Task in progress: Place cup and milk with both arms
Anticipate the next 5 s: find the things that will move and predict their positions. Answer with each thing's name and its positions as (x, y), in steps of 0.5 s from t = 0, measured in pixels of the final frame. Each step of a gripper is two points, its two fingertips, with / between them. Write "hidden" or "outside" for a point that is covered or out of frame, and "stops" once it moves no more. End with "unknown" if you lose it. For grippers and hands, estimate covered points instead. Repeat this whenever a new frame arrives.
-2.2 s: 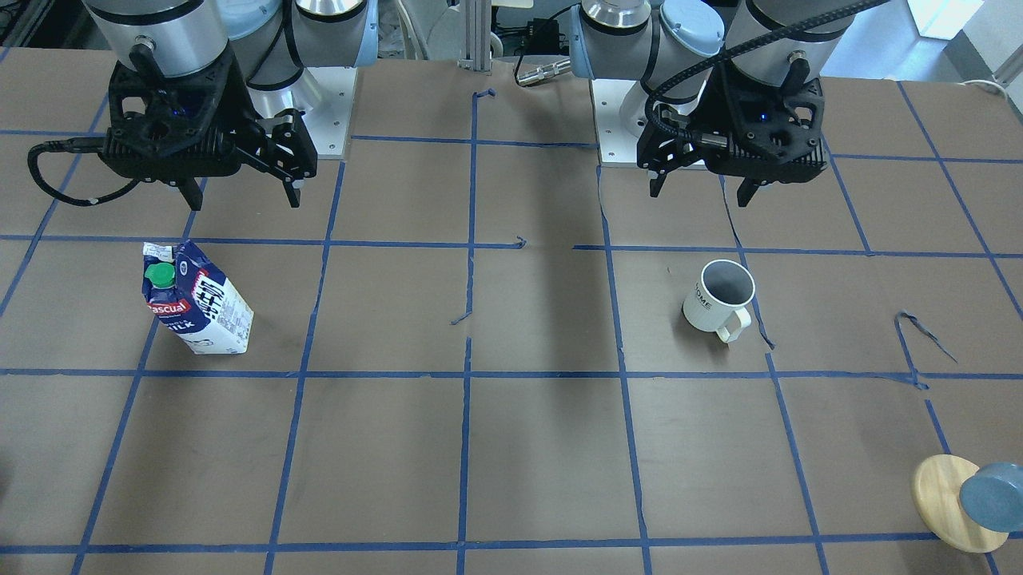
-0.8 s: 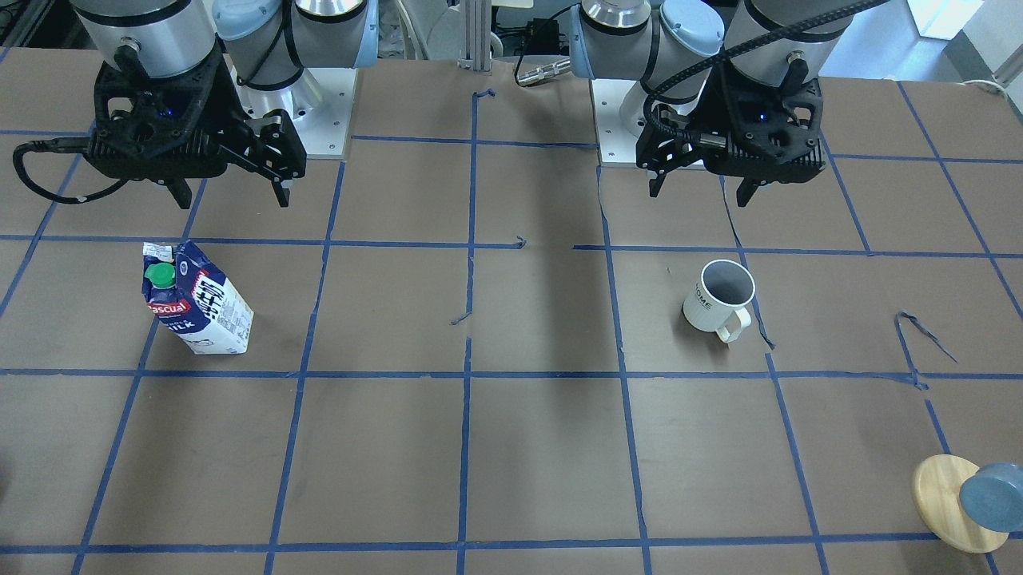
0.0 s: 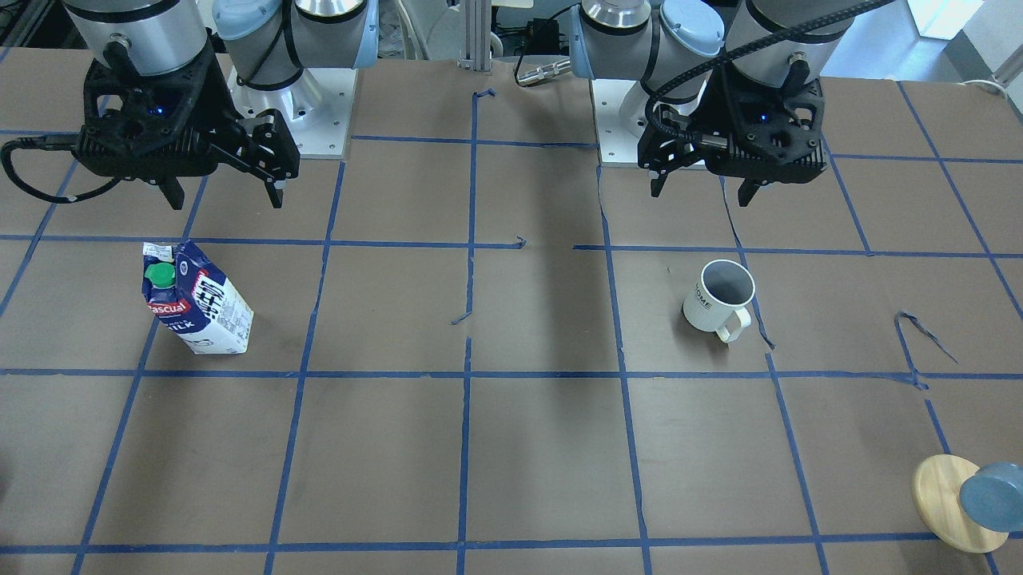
white mug: (719, 299) (719, 299) (719, 299) (719, 303) (710, 310) (625, 289) (540, 268) (492, 256) (472, 251) stops
robot's left gripper: (738, 201)/(658, 193) (745, 236)/(676, 232) (738, 279)/(679, 279) (719, 293)/(671, 294) (702, 302)/(699, 302) (652, 310)/(650, 310) (512, 266)/(510, 266) (455, 243)/(453, 244) (461, 241)/(436, 242) (520, 243)/(458, 240) (651, 223)/(578, 212)
robot's right gripper: (275, 202)/(185, 203) (270, 202)/(180, 203) (270, 204)/(179, 203) (270, 204)/(179, 203) (270, 203)/(179, 203) (270, 203)/(179, 203) (256, 206)/(165, 206) (231, 207)/(141, 205) (202, 233)/(114, 232) (177, 263)/(97, 268) (198, 276)/(127, 285)

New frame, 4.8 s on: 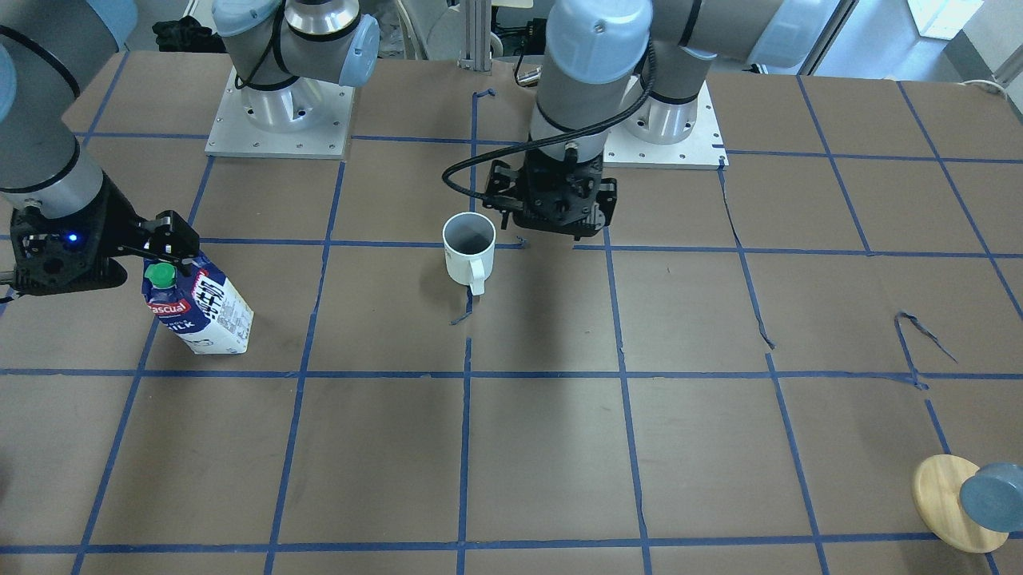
blue and white milk carton: (198, 300) (190, 304) (181, 307) (235, 292) (308, 270) (382, 248) (406, 244) (411, 243) stops
robot's left gripper: (577, 235)/(510, 225) (720, 213)/(641, 206) (751, 203)/(669, 198) stops
robot's right gripper: (188, 271)/(111, 280) (197, 279)/(132, 287) (177, 292)/(148, 296) (212, 265)/(191, 267) (341, 219)/(321, 219) (404, 216)/(386, 215) (410, 229)/(393, 230) (411, 227)/(394, 228) (419, 221)/(402, 222) (428, 219)/(397, 221) (422, 215)/(355, 219)

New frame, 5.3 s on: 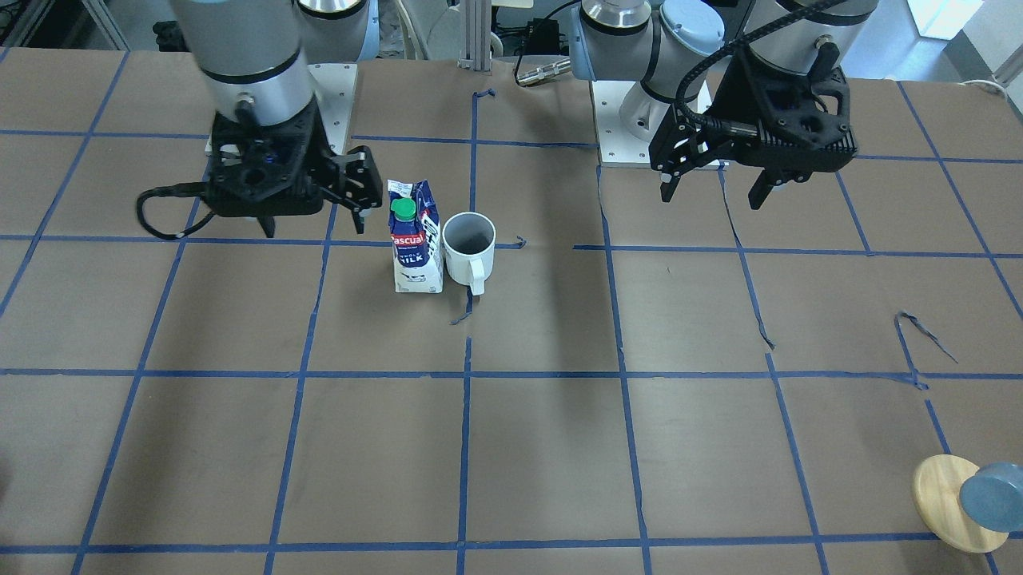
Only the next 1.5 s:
robot's right gripper: (356, 227)/(275, 231) (273, 247)/(185, 251) (315, 239)/(228, 247) (320, 239)/(234, 249)

